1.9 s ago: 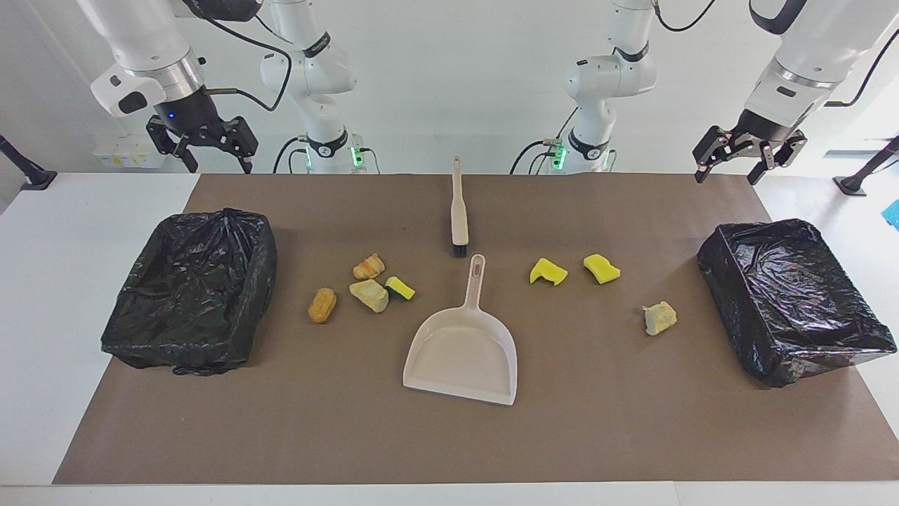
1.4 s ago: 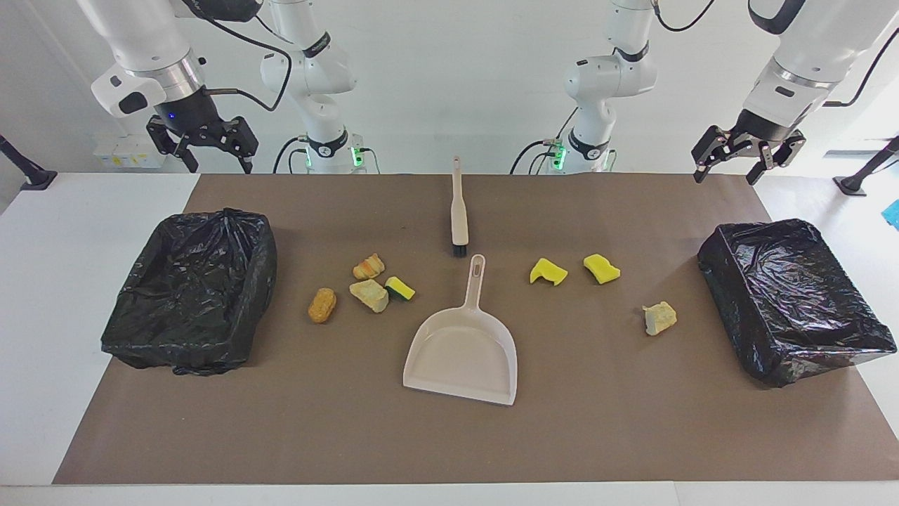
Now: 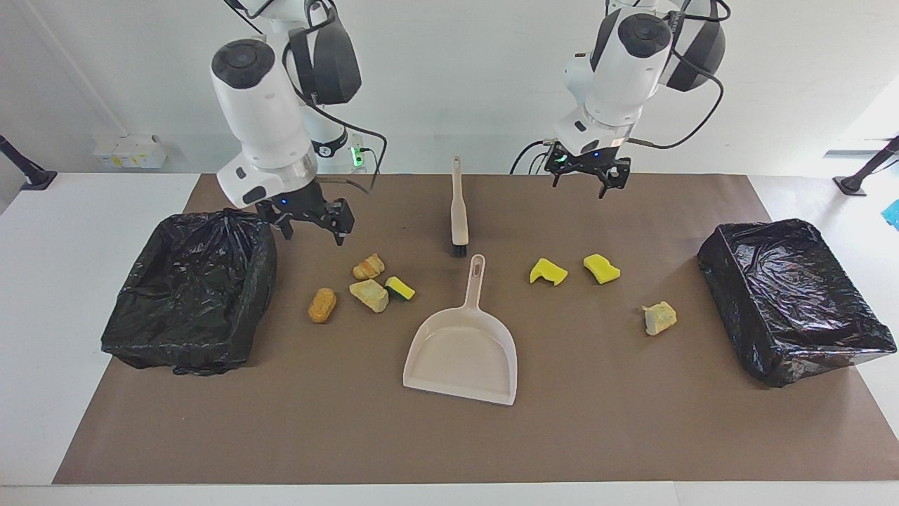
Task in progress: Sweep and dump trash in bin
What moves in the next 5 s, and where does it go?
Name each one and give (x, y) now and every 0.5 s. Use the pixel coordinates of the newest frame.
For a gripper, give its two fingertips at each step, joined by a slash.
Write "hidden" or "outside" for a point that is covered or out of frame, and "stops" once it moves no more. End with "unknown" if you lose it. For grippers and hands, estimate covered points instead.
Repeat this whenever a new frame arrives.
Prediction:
beige dustpan: (462, 349) (462, 349) (462, 349) (462, 349) (462, 349) (458, 352) (437, 337) (399, 313) (385, 293) (411, 279) (451, 273)
beige hand brush with black bristles: (458, 216) (458, 216) hidden hidden hidden hidden (452, 215) (480, 218) (550, 236) (636, 273) (690, 325)
robot's left gripper: (555, 185)/(598, 195) (505, 177)/(541, 188) (452, 177)/(485, 185) (443, 182)/(474, 190) (448, 189)/(470, 195) (449, 191)/(468, 196) (454, 193)/(462, 195) (464, 187)/(473, 189) (545, 203)/(556, 204) (641, 242)/(651, 245) (702, 295)/(713, 299)
robot's right gripper: (293, 237)/(340, 243) (388, 268)/(428, 279) (447, 270)/(486, 278) (459, 276)/(496, 282) (461, 281)/(492, 286) (469, 287)/(482, 289) (435, 272)/(449, 272) (356, 245)/(370, 239) (321, 250)/(331, 240) (339, 264)/(344, 252) (390, 257)/(394, 246)

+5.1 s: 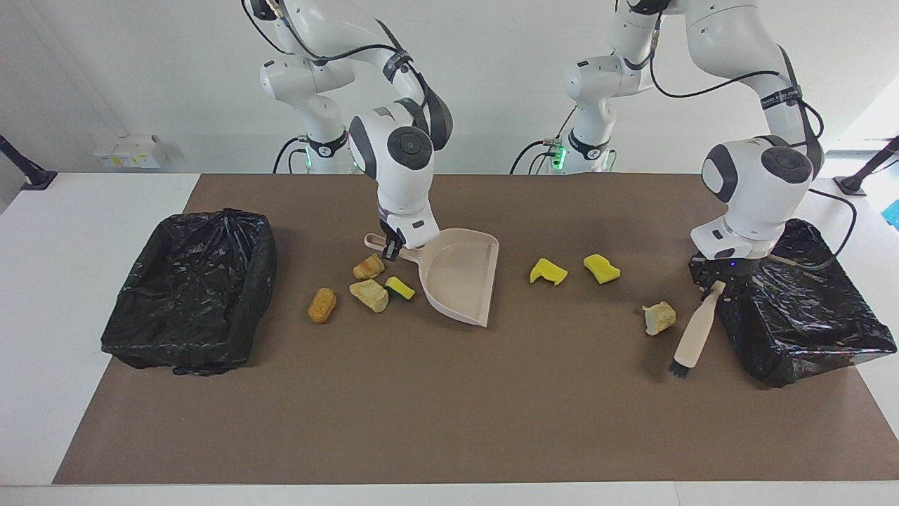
beige dustpan: (455, 273) (477, 270) (477, 268) (477, 266) (478, 264) (476, 264) (477, 263) (472, 262) stops
beige hand brush with black bristles: (695, 330) (721, 334) (678, 304) (632, 276) (577, 263) (528, 250) (509, 240) (544, 221) (564, 202) (530, 204) (505, 232)
notched yellow sponge piece: (548, 271) (548, 271) (548, 271) (548, 271) (530, 260) (488, 245) (463, 246) (451, 248) (449, 249) (446, 250) (443, 251)
yellow sponge piece: (601, 268) (601, 268) (598, 267) (587, 262) (553, 244) (534, 231) (530, 231) (527, 231) (528, 231) (526, 233) (498, 257)
pale crusty bread chunk: (659, 318) (659, 318) (635, 301) (605, 286) (553, 272) (505, 253) (484, 248) (476, 247) stops
robot's left gripper: (706, 298)/(718, 303) (734, 300)/(746, 305) (689, 267)/(699, 273) (640, 245)/(650, 249) (582, 236)/(591, 238) (527, 221)/(536, 223) (502, 211)/(510, 214) (540, 190)/(550, 190) (544, 172)/(553, 169) (503, 182)/(510, 179) (487, 209)/(495, 207)
robot's right gripper: (392, 258)/(396, 247) (418, 257)/(422, 246) (418, 257)/(421, 246) (418, 256)/(421, 246) (418, 257)/(420, 246) (417, 258)/(419, 247) (416, 259)/(417, 248) (410, 265)/(410, 254) (410, 267)/(409, 256) (405, 270)/(404, 260) (403, 271)/(402, 260)

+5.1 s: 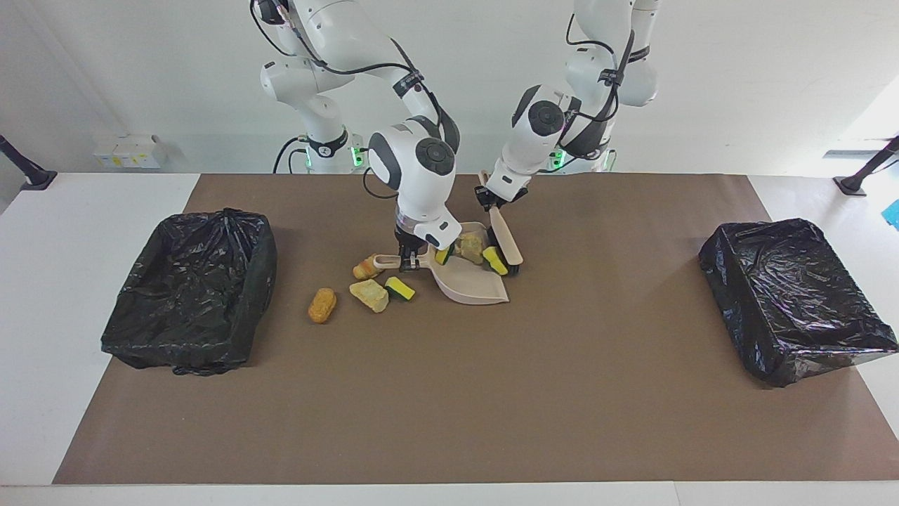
beige dustpan: (465, 263) (463, 265) (459, 267) (451, 272) (432, 276) (325, 267) (229, 260) (161, 259) (127, 262) stops
beige hand brush with black bristles: (503, 235) (480, 236) (486, 232) (503, 232) (526, 233) (506, 224) (491, 218) stops
notched yellow sponge piece: (442, 252) (437, 253) (441, 253) (439, 252) (422, 254) (322, 238) (233, 228) (171, 230) (146, 238) (172, 250) (183, 253)
yellow sponge piece: (494, 260) (462, 263) (460, 284) (448, 290) (428, 293) (313, 284) (211, 276) (143, 272) (119, 275) (141, 279) (151, 276)
pale crusty bread chunk: (469, 246) (464, 245) (464, 251) (464, 256) (450, 261) (352, 252) (264, 246) (201, 246) (171, 250) (203, 254) (212, 254)
robot's left gripper: (485, 210)/(494, 209) (472, 209)/(481, 211) (477, 202)/(486, 203) (497, 202)/(507, 203) (517, 203)/(528, 204) (487, 192)/(496, 192) (484, 195)/(493, 194) (480, 198)/(500, 196) (495, 211)/(531, 211) (555, 225)/(596, 232) (633, 222)/(677, 230)
robot's right gripper: (403, 271)/(402, 261) (401, 272)/(400, 261) (396, 274)/(395, 263) (389, 277)/(389, 265) (368, 276)/(370, 265) (259, 256)/(265, 244) (144, 231)/(155, 219) (57, 217)/(69, 206) (35, 238)/(44, 225) (39, 246)/(44, 232) (37, 247)/(40, 232)

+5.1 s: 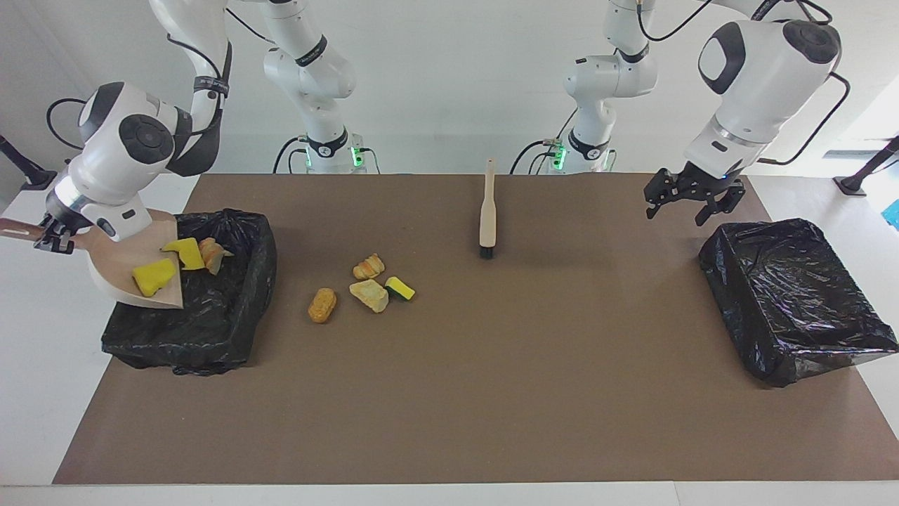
beige dustpan: (129, 257) (118, 253) (115, 248) (116, 239) (174, 200) (261, 216) (347, 258) (418, 305) (473, 340) (487, 347) (487, 347)
yellow sponge piece: (153, 275) (148, 275) (166, 274) (172, 276) (165, 282) stops
robot's left gripper: (651, 216)/(696, 222) (679, 182)/(723, 182) stops
robot's right gripper: (40, 246)/(42, 231) (26, 238)/(27, 222) (31, 229)/(32, 213) (27, 210)/(30, 193) (72, 157)/(79, 142) (194, 169)/(205, 159) (313, 190)/(327, 185) (408, 236)/(422, 236) (477, 278)/(491, 279) (486, 282)/(499, 283) (474, 269)/(514, 270)

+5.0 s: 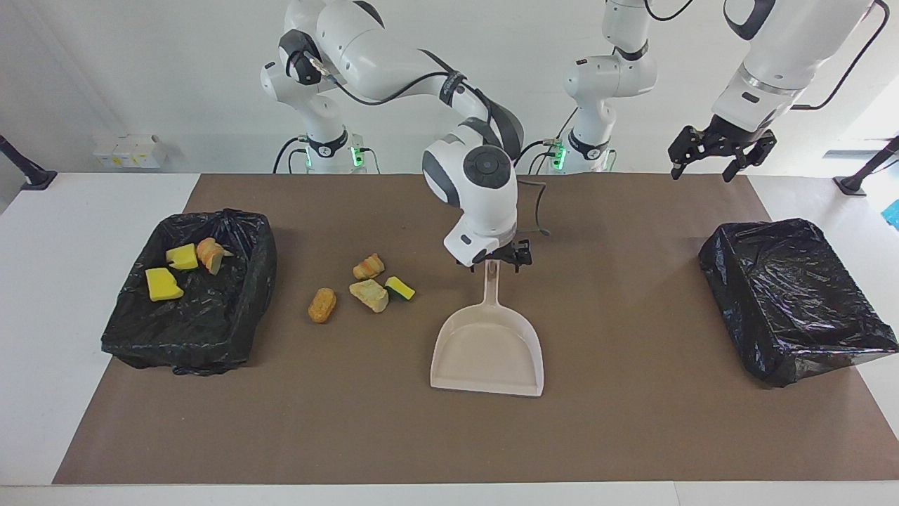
beige dustpan: (487, 347) (487, 347) (487, 347) (487, 347) (487, 347) (487, 347) (475, 346) (505, 365) (525, 356) (502, 324) (481, 307)
beige hand brush with black bristles: hidden (487, 219) (487, 219) (487, 219) (487, 219) (487, 219) (462, 212) (403, 219) (341, 257) (306, 284) (331, 281)
orange-brown nugget: (322, 305) (322, 305) (322, 305) (322, 305) (322, 305) (322, 305) (322, 305) (322, 305) (322, 305) (326, 303) (345, 296)
robot's left gripper: (678, 176)/(725, 177) (648, 212)/(695, 218) (579, 275)/(624, 283) (504, 300)/(546, 313) (480, 274)/(518, 285) (479, 271)/(512, 280) (486, 274)/(499, 277) (523, 288)/(536, 293) (585, 303)/(595, 314) (578, 296)/(582, 309) (550, 283)/(553, 295)
robot's right gripper: (475, 272)/(513, 272) (458, 211)/(499, 211) (460, 170)/(496, 168) (472, 181)/(504, 181) (484, 187)/(502, 187) (490, 187)/(499, 187) (459, 177)/(469, 177) (397, 179)/(407, 179) (327, 213)/(338, 212) (284, 246)/(295, 245) (327, 239)/(338, 238)

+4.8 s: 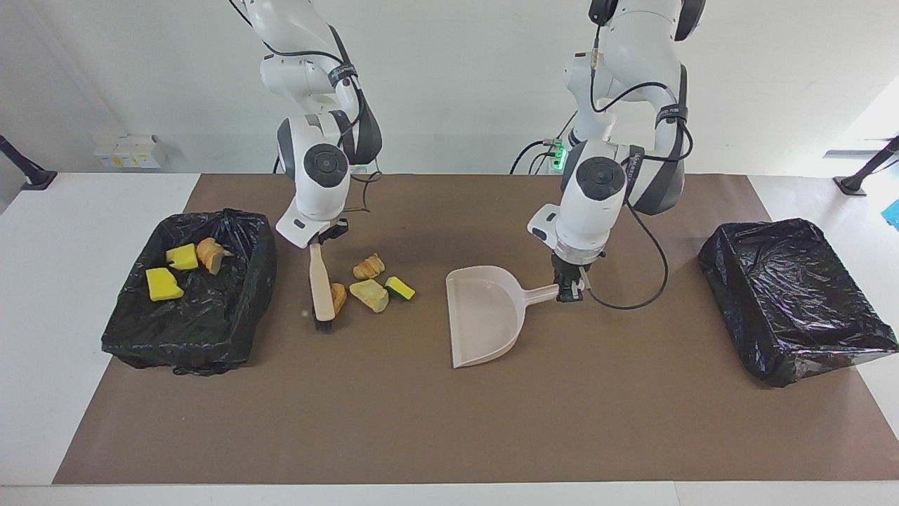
beige dustpan: (487, 312) (469, 297) (457, 288) (457, 289) (463, 292) (492, 299) (516, 297) (499, 281) (477, 271) (472, 271) (483, 280)
beige hand brush with black bristles: (320, 285) (352, 273) (388, 262) (412, 255) (393, 246) (376, 240) (397, 242) (427, 239) (455, 234) (457, 228) (437, 213)
golden croissant piece: (368, 267) (378, 262) (393, 259) (402, 258) (401, 257) (404, 257) (416, 256) (441, 252) (465, 249) (470, 250) (475, 257)
orange-brown nugget: (334, 299) (368, 289) (406, 276) (435, 269) (446, 272) (476, 280) (500, 279) (485, 263) (480, 260) (481, 262) (493, 271)
pale yellow bread wedge: (369, 295) (390, 294) (419, 294) (442, 294) (450, 297) (480, 305) (504, 304) (487, 287) (475, 280) (473, 281) (483, 291)
small yellow-green sponge block: (400, 288) (416, 292) (442, 298) (466, 304) (475, 308) (505, 316) (530, 315) (510, 297) (491, 289) (488, 291) (501, 299)
robot's left gripper: (557, 287)/(561, 299) (534, 272)/(535, 284) (524, 270)/(526, 281) (523, 272)/(525, 283) (527, 278)/(530, 290) (568, 290)/(571, 302) (589, 282)/(591, 295) (565, 267)/(566, 278) (540, 256)/(542, 267) (537, 257)/(539, 268) (548, 262)/(551, 273)
robot's right gripper: (309, 243)/(320, 242) (354, 232)/(364, 231) (382, 225)/(392, 223) (414, 219)/(424, 217) (387, 203)/(398, 203) (374, 205)/(384, 205) (397, 206)/(406, 206) (430, 205)/(439, 204) (466, 197)/(475, 197) (462, 193)/(470, 192) (428, 176)/(438, 174)

